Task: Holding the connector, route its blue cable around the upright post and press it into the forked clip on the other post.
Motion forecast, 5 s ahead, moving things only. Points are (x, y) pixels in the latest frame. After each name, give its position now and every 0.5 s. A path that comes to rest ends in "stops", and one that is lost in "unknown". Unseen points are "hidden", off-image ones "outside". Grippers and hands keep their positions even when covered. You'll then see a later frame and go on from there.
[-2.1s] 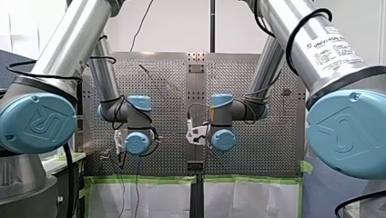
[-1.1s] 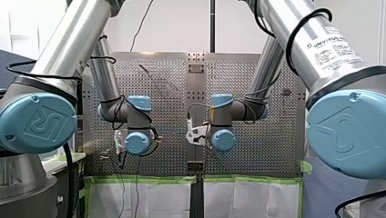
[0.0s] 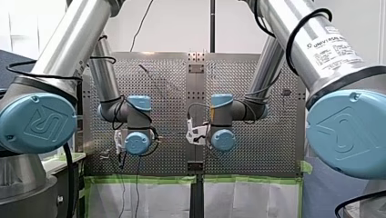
blue cable with connector: (139, 166) (139, 166) (139, 166) (139, 166) (139, 166) (138, 166) (135, 168) (135, 168) (135, 168) (138, 164) (140, 155)
robot's left gripper: (152, 133) (152, 133) (152, 133) (152, 133) (152, 133) (152, 133) (148, 136) (148, 136) (148, 136) (152, 131) (155, 115)
robot's right gripper: (207, 128) (207, 128) (207, 128) (207, 128) (207, 128) (207, 128) (207, 135) (207, 135) (207, 135) (209, 126) (211, 100)

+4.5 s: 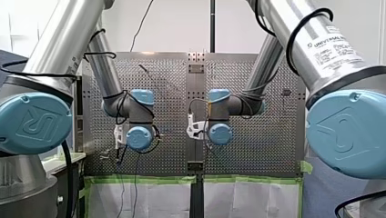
blue cable with connector: (138, 164) (140, 155) (143, 146) (138, 139) (134, 132) (133, 130) (131, 129) (132, 135) (133, 140) (135, 146) (140, 151)
robot's left gripper: (152, 131) (155, 115) (151, 90) (139, 70) (132, 52) (128, 53) (122, 51) (125, 63) (128, 70) (132, 84) (132, 86)
robot's right gripper: (209, 126) (211, 100) (206, 73) (202, 53) (193, 61) (191, 49) (191, 50) (191, 56) (191, 62) (193, 76) (194, 88)

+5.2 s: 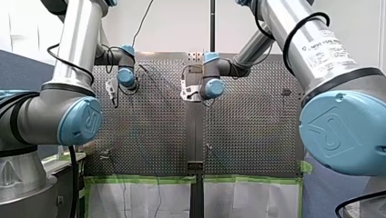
blue cable with connector: (144, 154) (146, 155) (148, 152) (150, 148) (152, 141) (153, 135) (154, 130) (154, 127) (153, 124) (153, 121) (153, 120)
robot's right gripper: (195, 96) (199, 121) (209, 136) (216, 158) (222, 169) (229, 184) (232, 183) (235, 175) (238, 159) (237, 144) (238, 151)

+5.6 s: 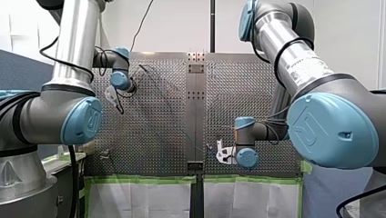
robot's left gripper: (131, 88) (134, 88) (135, 89) (135, 87) (129, 87) (113, 81) (112, 57) (118, 38) (127, 40) (138, 47) (136, 54)

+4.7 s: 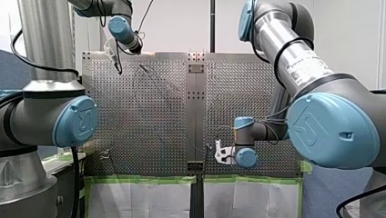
robot's left gripper: (136, 49) (135, 56) (133, 61) (131, 64) (131, 65) (132, 64) (144, 63) (157, 62) (167, 70) (161, 69) (161, 79)

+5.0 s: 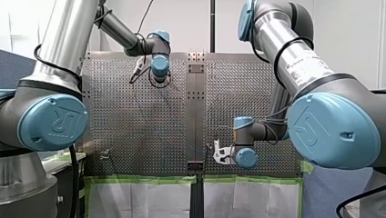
robot's left gripper: (161, 79) (162, 77) (161, 87) (159, 85) (158, 81) (160, 88) (161, 99) (165, 105) (168, 113) (172, 128) (174, 134)

